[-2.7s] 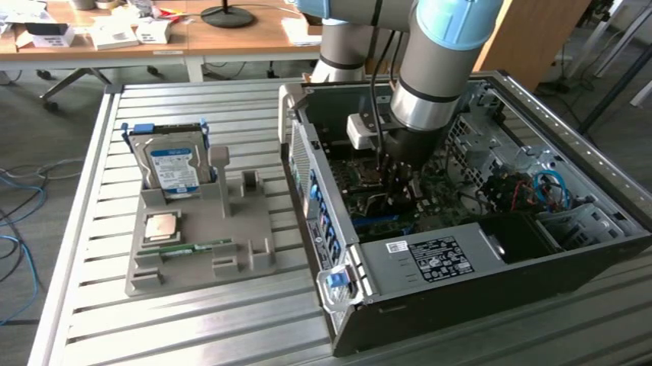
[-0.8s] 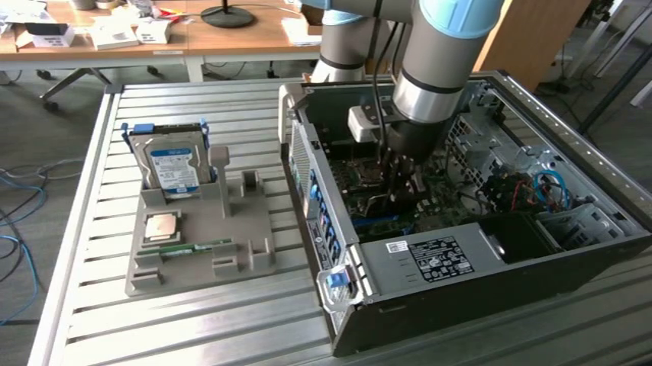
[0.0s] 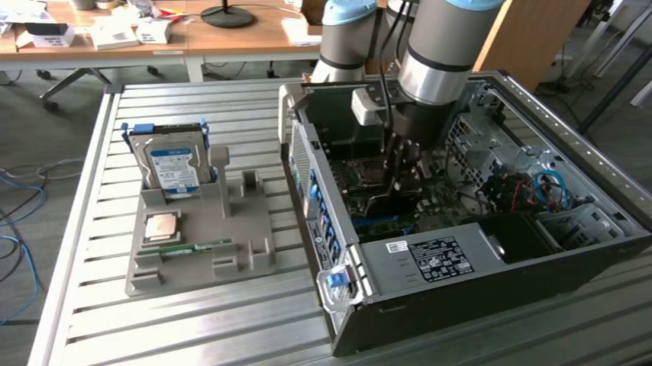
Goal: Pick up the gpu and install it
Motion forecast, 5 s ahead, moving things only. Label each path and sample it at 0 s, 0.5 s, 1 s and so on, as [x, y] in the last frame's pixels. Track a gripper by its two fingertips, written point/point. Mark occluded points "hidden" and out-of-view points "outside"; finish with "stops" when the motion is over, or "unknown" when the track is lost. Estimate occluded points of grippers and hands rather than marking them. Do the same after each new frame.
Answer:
gripper: [388, 181]/[394, 192] [390, 174]/[396, 186] [392, 169]/[398, 180] [394, 164]/[400, 175] [395, 160]/[401, 171] [396, 157]/[402, 168] [396, 157]/[402, 168] [396, 157]/[402, 168] [396, 157]/[402, 168] [398, 160]/[400, 165] [399, 162]/[399, 163]

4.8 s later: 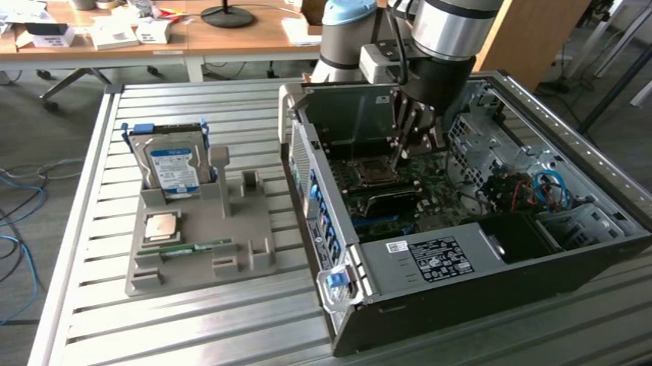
gripper: [399, 162]/[399, 163] [399, 162]/[399, 163] [399, 163]/[399, 163] [398, 165]/[398, 165] [397, 168]/[397, 168] [396, 171]/[396, 171] [395, 173]/[395, 174] [395, 175]/[395, 175] [393, 175]/[394, 175] [390, 175]/[391, 175] [388, 174]/[388, 175]

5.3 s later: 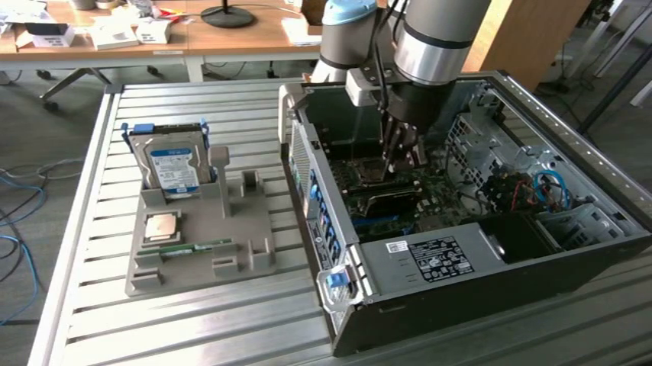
gripper: [387, 175]/[387, 175] [386, 178]/[386, 178] [385, 180]/[386, 180] [385, 182]/[385, 182] [384, 183]/[384, 183] [383, 184]/[383, 185] [382, 186]/[382, 187] stops

